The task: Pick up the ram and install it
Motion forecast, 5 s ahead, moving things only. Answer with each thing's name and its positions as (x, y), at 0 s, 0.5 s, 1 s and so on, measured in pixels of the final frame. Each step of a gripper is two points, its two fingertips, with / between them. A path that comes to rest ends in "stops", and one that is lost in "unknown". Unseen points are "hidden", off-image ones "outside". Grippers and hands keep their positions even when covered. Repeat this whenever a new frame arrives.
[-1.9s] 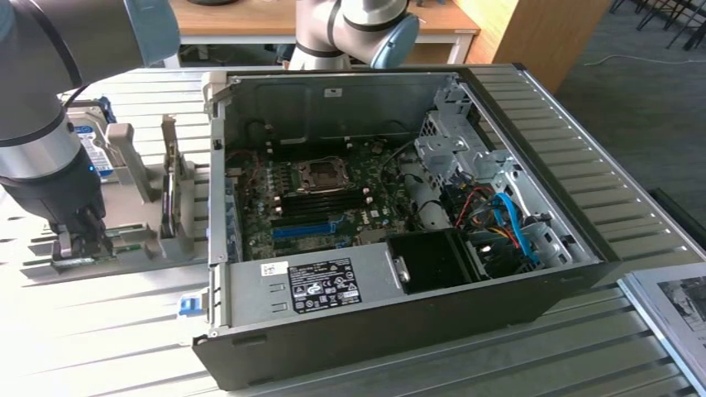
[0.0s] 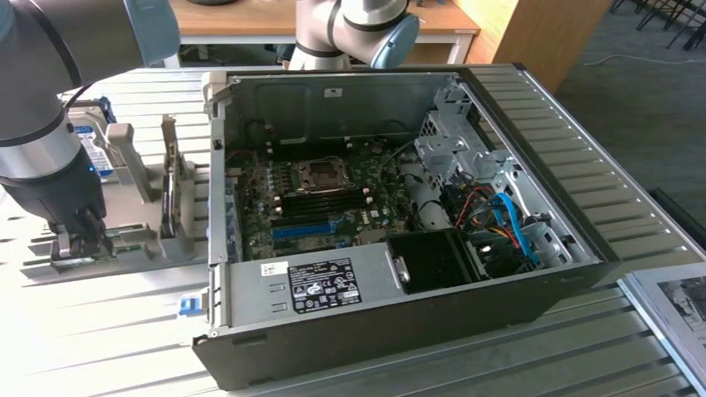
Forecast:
green RAM stick: (85, 259) (84, 259) (84, 258) (82, 256) (81, 254) (79, 252) (77, 249) (74, 246) (72, 242) (69, 239) (66, 235)
black robot gripper: (104, 258)/(103, 251) (104, 257)/(103, 251) (103, 257)/(102, 250) (102, 255)/(101, 248) (100, 253)/(99, 246) (98, 250)/(98, 243) (96, 247)/(96, 240) (94, 243)/(94, 237) (92, 240)/(92, 233) (89, 236)/(89, 230) (87, 232)/(87, 226)

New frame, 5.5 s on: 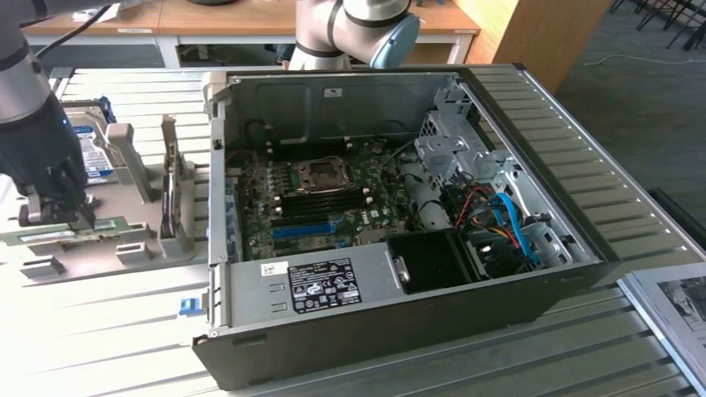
green RAM stick: (63, 232) (60, 227) (57, 223) (54, 218) (51, 213) (47, 208) (45, 204) (42, 199) (38, 194) (35, 189) (32, 184)
black robot gripper: (85, 228)/(85, 223) (82, 224)/(82, 218) (78, 219)/(78, 214) (75, 215)/(75, 210) (72, 210)/(72, 205) (68, 206)/(68, 201) (66, 201)/(66, 196) (63, 197)/(63, 191) (59, 192)/(59, 186) (55, 186)/(56, 181) (51, 181)/(53, 175)

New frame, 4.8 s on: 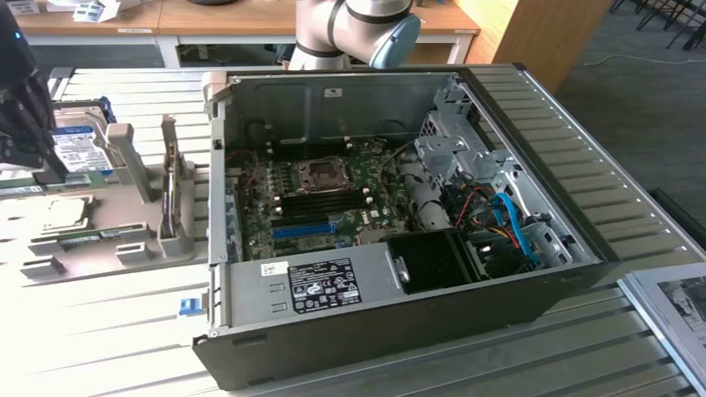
green RAM stick: (33, 186) (29, 181) (26, 175) (22, 170) (19, 165) (17, 162) (17, 162) (20, 162) (31, 161) (44, 160) (56, 159)
black robot gripper: (53, 183)/(54, 178) (49, 178)/(50, 172) (46, 172)/(47, 167) (42, 167)/(43, 161) (39, 162)/(40, 157) (36, 159)/(37, 153) (36, 159)/(37, 153) (40, 159)/(41, 153) (51, 157)/(52, 152) (64, 157)/(65, 151) (77, 156)/(78, 150)

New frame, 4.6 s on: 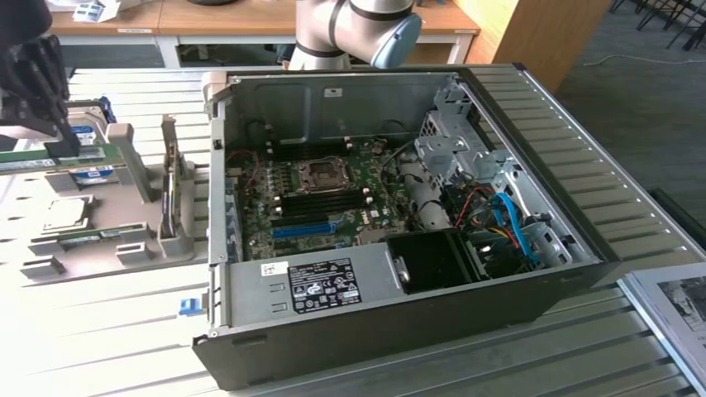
green RAM stick: (46, 160) (59, 159) (71, 158) (84, 157) (96, 157) (109, 155) (122, 154) (135, 153) (149, 153) (162, 152) (175, 151)
black robot gripper: (66, 157)/(67, 151) (80, 156)/(81, 150) (94, 155)/(95, 149) (108, 154)/(109, 149) (121, 153)/(122, 148) (134, 153)/(136, 147) (147, 152)/(149, 146) (160, 151)/(161, 145) (173, 150)/(174, 144) (186, 148)/(187, 143) (198, 147)/(199, 142)

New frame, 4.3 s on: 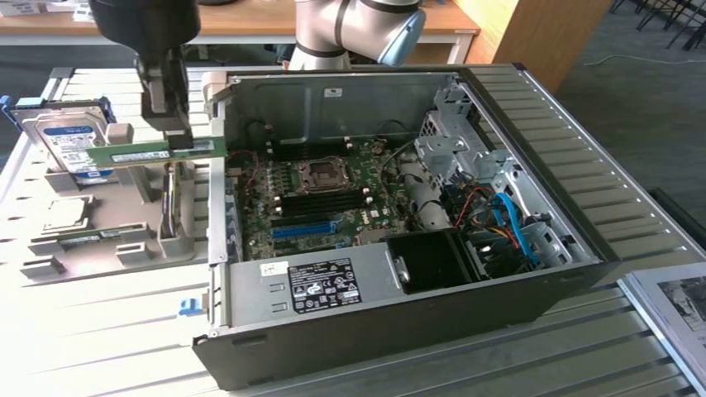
green RAM stick: (157, 152) (169, 151) (182, 150) (195, 149) (208, 148) (221, 147) (234, 146) (247, 146) (262, 144) (277, 143) (292, 142)
black robot gripper: (181, 149)/(182, 143) (193, 148)/(194, 142) (206, 147)/(207, 141) (219, 146)/(219, 140) (231, 145)/(231, 139) (244, 144)/(244, 138) (258, 143)/(258, 138) (271, 142)/(271, 137) (286, 142)/(286, 136) (300, 141)/(300, 135) (315, 140)/(315, 134)

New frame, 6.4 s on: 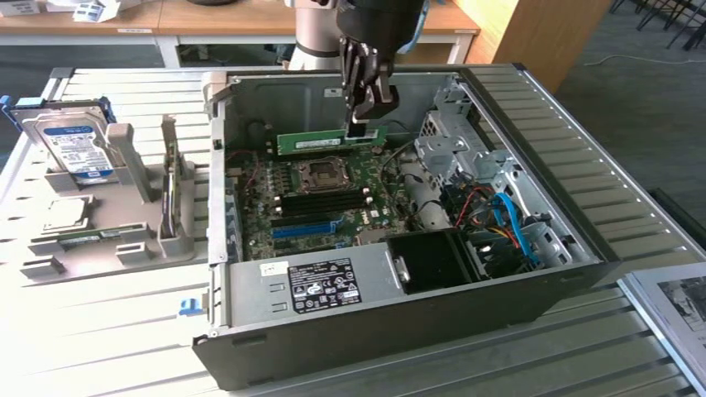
green RAM stick: (332, 140) (331, 137) (330, 135) (329, 132) (328, 129) (327, 125) (325, 122) (324, 118) (324, 119) (324, 122) (323, 128)
black robot gripper: (356, 137)/(355, 131) (355, 134)/(354, 128) (354, 131)/(353, 126) (353, 128)/(352, 123) (352, 125)/(351, 120) (351, 121)/(350, 117) (350, 118)/(349, 114) (349, 115)/(347, 110) (348, 116)/(347, 112) (347, 119)/(347, 115) (347, 125)/(346, 120)

